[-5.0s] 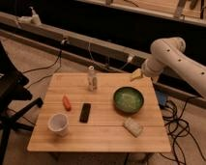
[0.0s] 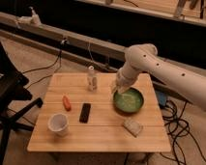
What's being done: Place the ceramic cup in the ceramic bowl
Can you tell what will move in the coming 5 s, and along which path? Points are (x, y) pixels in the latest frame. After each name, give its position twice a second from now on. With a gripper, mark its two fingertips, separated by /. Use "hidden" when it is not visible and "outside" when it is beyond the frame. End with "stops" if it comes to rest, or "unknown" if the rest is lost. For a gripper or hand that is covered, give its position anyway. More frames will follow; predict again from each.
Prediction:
robot's right gripper: (110, 94)/(121, 94) (107, 93)/(118, 93) (100, 97)/(112, 96) (96, 99)/(107, 98) (88, 99)/(100, 98) (89, 101)/(101, 99) (80, 104)/(92, 101) (85, 104)/(97, 101) (82, 105)/(94, 102) (73, 105)/(89, 102) (66, 107)/(89, 101)

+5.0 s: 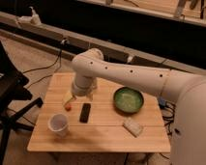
robot's right gripper: (66, 107)/(89, 101) (64, 113)/(84, 107) (65, 111)/(78, 107) (63, 115)/(76, 111) (58, 117)/(80, 110) (57, 122)/(79, 115) (61, 122)/(75, 118) (62, 124)/(74, 120) (63, 125)/(75, 121) (62, 124)/(74, 121) (64, 123)/(76, 120)

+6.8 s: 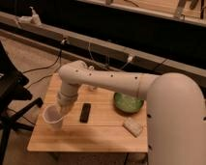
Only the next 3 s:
white cup: (53, 117) (56, 110) (60, 104) (64, 98) (66, 96) (73, 92) (80, 89)
robot's right gripper: (64, 111)/(66, 111) (65, 107)/(73, 106) (65, 100)/(74, 98) (72, 97)/(80, 96) (77, 95)/(86, 94) (82, 89)/(90, 89) (88, 87)/(95, 87)

